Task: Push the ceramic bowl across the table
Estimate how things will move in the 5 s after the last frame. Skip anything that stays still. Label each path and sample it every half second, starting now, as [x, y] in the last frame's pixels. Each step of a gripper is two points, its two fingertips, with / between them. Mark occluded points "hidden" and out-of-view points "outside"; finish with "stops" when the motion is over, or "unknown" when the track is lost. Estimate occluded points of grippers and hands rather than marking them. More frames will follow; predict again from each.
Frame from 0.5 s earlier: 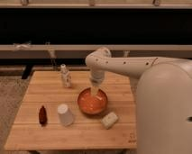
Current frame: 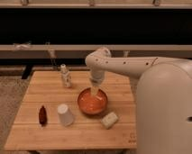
orange ceramic bowl: [93, 102] [93, 102] [93, 102] [93, 102] [93, 102] [93, 102] [93, 102] [93, 102] [93, 102] [91, 106] [89, 111]
robot's right gripper: [93, 96]/[98, 83] [93, 96]/[98, 83] [93, 96]/[98, 83] [93, 96]/[98, 83] [94, 93]/[99, 80] [98, 89]/[103, 78] [97, 92]/[101, 81] [94, 96]/[98, 86] [93, 100]/[97, 89] [92, 104]/[96, 92] [90, 108]/[95, 96]

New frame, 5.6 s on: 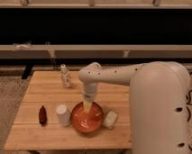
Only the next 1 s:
robot's right gripper: [86, 113]/[91, 100] [84, 117]/[88, 103] [83, 118]/[87, 104]

